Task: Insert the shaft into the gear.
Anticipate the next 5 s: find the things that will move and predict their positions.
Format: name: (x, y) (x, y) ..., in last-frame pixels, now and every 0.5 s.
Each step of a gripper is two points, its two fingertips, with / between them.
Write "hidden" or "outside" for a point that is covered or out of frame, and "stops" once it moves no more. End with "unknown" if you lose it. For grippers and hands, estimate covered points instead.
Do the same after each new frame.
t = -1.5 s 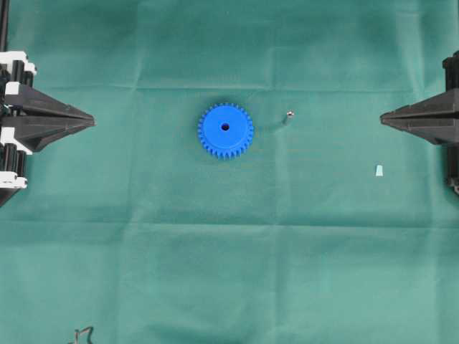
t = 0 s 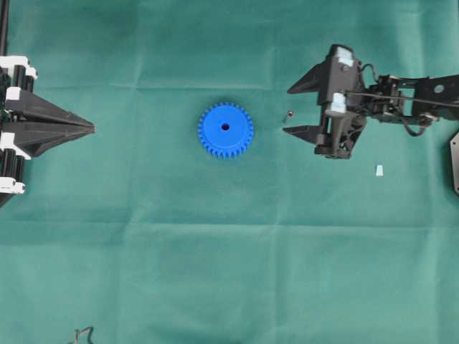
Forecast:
small metal shaft: (288, 118) (288, 117) (287, 116) (284, 114) (267, 109) (227, 117) (222, 116) (224, 125) stops
robot's right gripper: (275, 131)/(284, 91) (273, 133)/(281, 98) (279, 121)/(281, 114) (277, 111)/(279, 103) (270, 105)/(272, 97) (221, 119)/(222, 111) (216, 118)/(217, 110) (217, 128)/(218, 120) (216, 129)/(217, 122) (215, 142)/(220, 111) (212, 148)/(219, 104)

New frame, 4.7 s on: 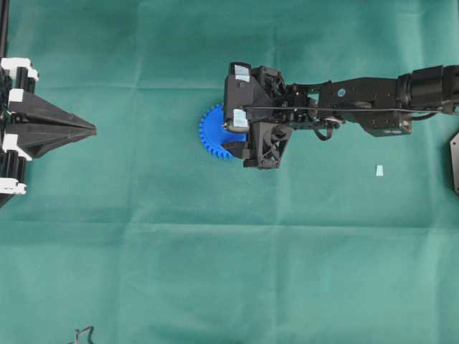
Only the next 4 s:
robot's right gripper: (212, 147)/(219, 104) (214, 145)/(221, 101) (218, 134)/(225, 86) (289, 123)/(296, 67) (391, 122)/(395, 62) (403, 124)/(407, 65) stops

